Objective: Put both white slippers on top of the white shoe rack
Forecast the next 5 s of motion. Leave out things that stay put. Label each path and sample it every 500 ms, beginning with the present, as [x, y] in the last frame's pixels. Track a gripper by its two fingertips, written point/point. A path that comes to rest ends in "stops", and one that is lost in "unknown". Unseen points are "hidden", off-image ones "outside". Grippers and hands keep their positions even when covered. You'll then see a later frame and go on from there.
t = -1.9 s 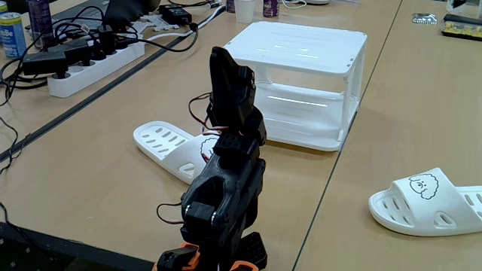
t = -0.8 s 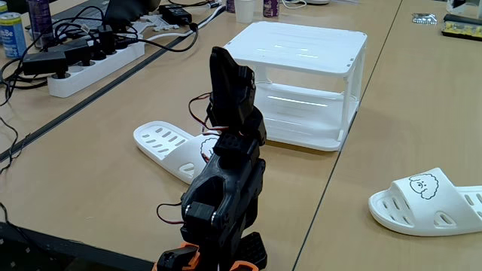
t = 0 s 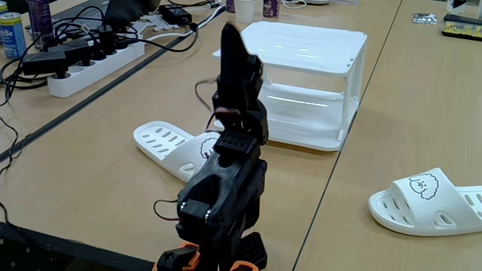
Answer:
white slipper: [189, 156] [189, 156] [189, 156] [189, 156] [190, 157] [185, 152] [172, 134] [149, 95] [126, 56] [128, 13] [220, 5]
gripper: [230, 22]/[231, 21] outside [355, 62]/[355, 63] [269, 127]/[267, 132] [242, 156]/[238, 167] [218, 134]/[214, 154] [199, 125]/[197, 145] [177, 129]/[177, 147] [167, 91]/[167, 93] outside outside

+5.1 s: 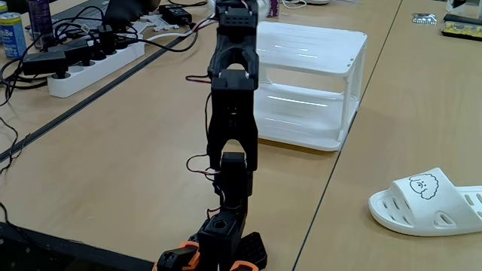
white slipper: [241, 6] [265, 20] [264, 30] [260, 34] stops
gripper: outside [270, 15]/[270, 17] [269, 17]/[265, 31] [246, 15]/[241, 34] [235, 13]/[231, 32] [239, 12]/[234, 32] [240, 24]/[235, 44] [253, 26]/[248, 46] [250, 28]/[245, 48] [251, 28]/[245, 47] [303, 23]/[297, 43]

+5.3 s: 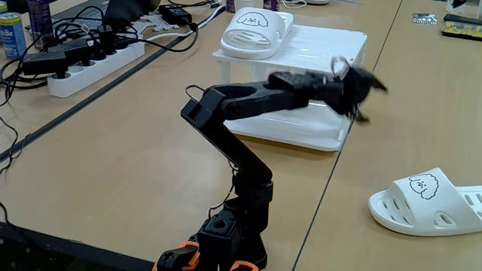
white slipper: [435, 205] [435, 205] [435, 205] [435, 205] [435, 205] [442, 194] [447, 119] [393, 23] [328, 18] [314, 29] [310, 37]
gripper: [389, 90]/[378, 109] [395, 154]/[383, 172] [406, 173]/[393, 189] [427, 183]/[414, 199] [441, 187]/[428, 202] [433, 179]/[426, 187] [457, 88]/[456, 90] outside outside [307, 7]/[305, 11] [306, 15]/[300, 32]

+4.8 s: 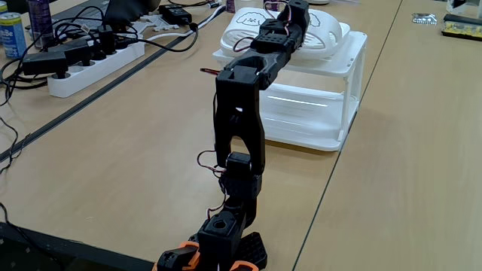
white slipper: [313, 35] [307, 40] [302, 45] [301, 47] [302, 46] [302, 46] [303, 46] [303, 45] [303, 44] stops
gripper: [307, 6]/[302, 23] [301, 12]/[296, 29] [295, 20]/[290, 38] [295, 27]/[289, 45] [293, 19]/[288, 37] [291, 18]/[286, 37] [290, 45]/[286, 58] [289, 51]/[288, 53] [287, 65]/[287, 66] [289, 71]/[289, 72] [285, 70]/[285, 71]

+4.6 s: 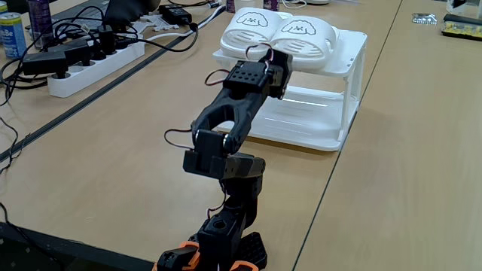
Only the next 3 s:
gripper: [290, 69]/[289, 70] [284, 70]/[284, 71] [287, 64]/[287, 65] [289, 64]/[289, 65] [289, 63]/[288, 64] [281, 80]/[281, 81] [264, 9]/[264, 9]

